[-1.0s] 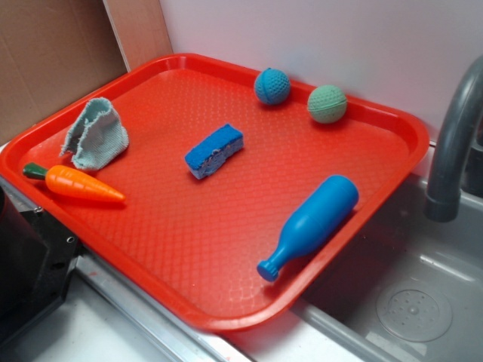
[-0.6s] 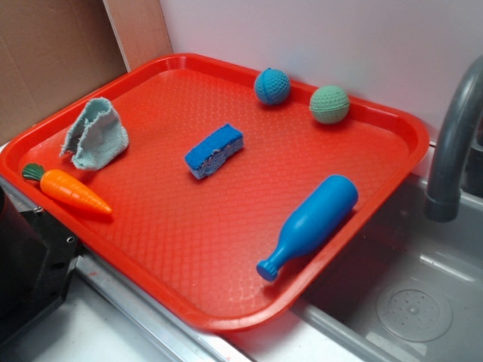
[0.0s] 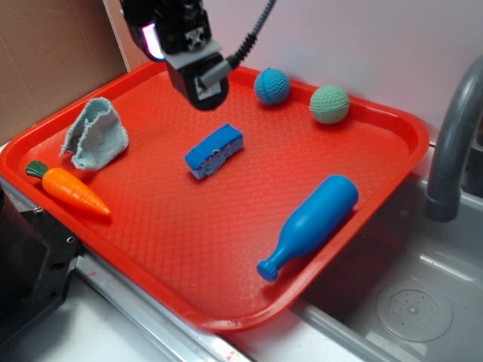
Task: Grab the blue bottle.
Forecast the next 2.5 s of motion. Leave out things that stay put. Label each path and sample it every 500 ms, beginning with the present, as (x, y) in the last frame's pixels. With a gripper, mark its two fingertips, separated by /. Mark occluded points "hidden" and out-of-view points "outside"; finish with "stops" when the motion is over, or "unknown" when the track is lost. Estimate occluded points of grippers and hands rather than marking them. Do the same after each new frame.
blue plastic bottle: (312, 224) (312, 224) (312, 224) (292, 211) (252, 116) (220, 39)
robot's right gripper: (178, 63)/(215, 96) (180, 63)/(217, 97) (280, 170)/(317, 210) (287, 238)/(313, 277) (274, 196)/(291, 231) (186, 12)/(209, 36)

